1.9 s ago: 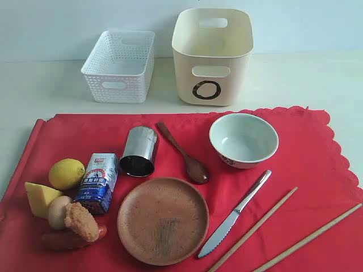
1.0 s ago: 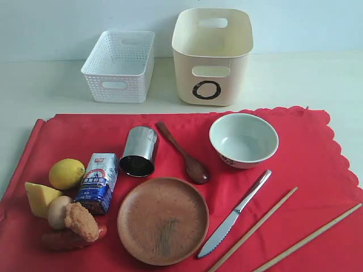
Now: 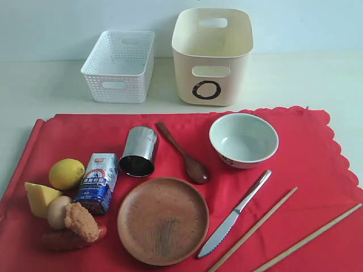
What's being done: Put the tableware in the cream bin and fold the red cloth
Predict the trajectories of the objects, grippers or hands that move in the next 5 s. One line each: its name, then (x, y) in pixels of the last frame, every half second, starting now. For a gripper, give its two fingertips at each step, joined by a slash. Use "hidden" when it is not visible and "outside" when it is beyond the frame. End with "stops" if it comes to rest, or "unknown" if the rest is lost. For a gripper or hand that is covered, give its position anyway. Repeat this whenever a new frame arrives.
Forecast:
yellow lemon: (67, 174) (67, 174) (67, 174) (67, 174) (67, 174) (68, 173) (84, 138) (81, 61) (113, 53) (115, 61) (123, 71)
steel cup: (139, 152) (139, 152) (139, 152) (139, 152) (139, 152) (139, 152) (145, 152) stops
robot's left gripper: outside outside (7, 127)/(26, 126) (39, 157)/(73, 161) (49, 163)/(81, 170) (55, 166)/(82, 173) (70, 147)/(94, 153) (69, 56)/(92, 57) (100, 49)/(122, 49) (102, 57)/(123, 59) (101, 58)/(123, 58)

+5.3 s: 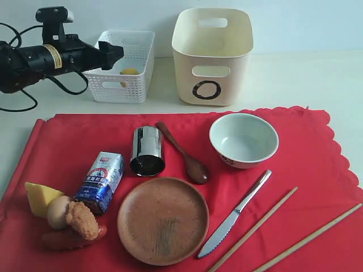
yellow lemon: (129, 78) (129, 69) (135, 66) stops
blue and white milk carton: (100, 182) (100, 182) (100, 182) (100, 182) (100, 182) (100, 182) (100, 182) (98, 182) (96, 181) (96, 181) (93, 138)
fried chicken piece: (82, 220) (82, 220) (82, 220) (82, 220) (82, 220) (82, 220) (82, 220) (82, 220) (82, 219) (82, 219) (89, 215)
robot's left gripper: (94, 50)/(123, 52) (101, 42)/(129, 50) (122, 85)/(123, 85) (99, 144)/(100, 144) (108, 164)/(109, 164) (89, 159)/(114, 170) (91, 165)/(118, 180) (89, 172)/(114, 185) (92, 174)/(111, 184) (92, 174)/(111, 184) (92, 143)/(112, 152)

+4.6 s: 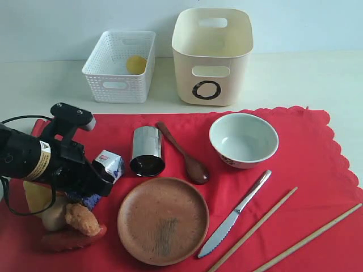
blue and white milk carton: (96, 181) (92, 127) (88, 73) (83, 19) (82, 12) (80, 5) (106, 32) (120, 40) (114, 59) (111, 71) (111, 71)
fried chicken piece: (82, 219) (91, 214) (99, 209) (107, 203) stops
robot's left gripper: (92, 173)/(111, 183) (93, 133)/(114, 143) (97, 70)/(120, 78) (72, 5)/(100, 11) outside outside/(95, 2) (99, 26)/(121, 32) (112, 34)/(132, 39) (100, 36)/(140, 47) (86, 12)/(132, 23) (93, 27)/(126, 36)

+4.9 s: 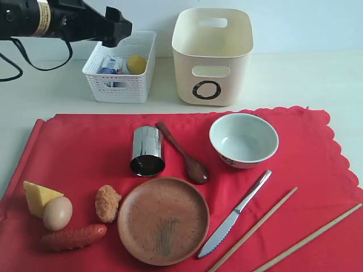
fried chicken piece: (107, 203) (107, 203) (107, 203) (107, 203) (108, 203) (108, 203) (109, 203) (112, 176) (102, 91) (106, 48) (118, 55)
robot's left gripper: (87, 17)/(130, 28) (103, 99)/(103, 99) (110, 164)/(110, 164) (96, 176)/(120, 188) (93, 195)/(117, 207) (98, 201)/(117, 209) (98, 200)/(118, 208) (102, 179)/(118, 186) (94, 87)/(113, 91) (90, 25)/(110, 28) (106, 57)/(123, 60)

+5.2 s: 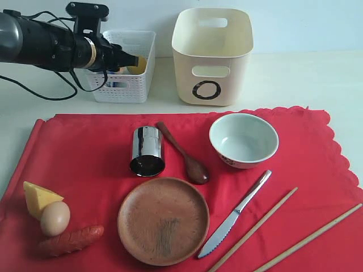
fried chicken piece: (120, 63) (123, 80) hidden hidden hidden hidden hidden hidden hidden hidden hidden
yellow cheese wedge: (41, 199) (41, 199) (41, 199) (41, 199) (41, 199) (41, 199) (41, 199) (41, 199) (41, 199) (41, 199) (61, 155)
robot's left gripper: (106, 57)/(123, 59) (102, 56)/(127, 60) (95, 45)/(121, 50) (61, 20)/(93, 25) (52, 61)/(84, 63) (54, 141)/(84, 146) (32, 172)/(64, 178) (21, 188)/(54, 193) (23, 188)/(54, 193) (27, 189)/(50, 192) (42, 154)/(65, 157)

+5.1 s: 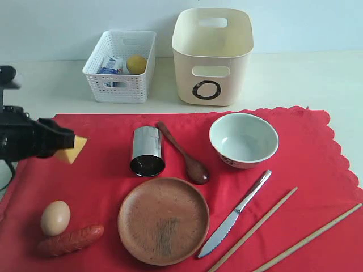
yellow cheese wedge: (66, 144) (84, 46) (105, 31) (122, 68) (121, 80) (120, 84) stops
brown egg: (56, 218) (56, 218) (56, 218) (56, 218) (56, 218) (56, 218) (56, 218) (56, 218) (56, 218) (55, 218) (60, 207)
robot's left gripper: (49, 134)/(72, 136) (54, 1)/outside (95, 29)/(115, 30) (108, 61)/(133, 63) (106, 60)/(134, 62) (91, 36)/(107, 37) (56, 28)/(57, 28) (44, 162)/(45, 162) (40, 190)/(74, 196) (43, 214)/(68, 218) (45, 209)/(71, 213)

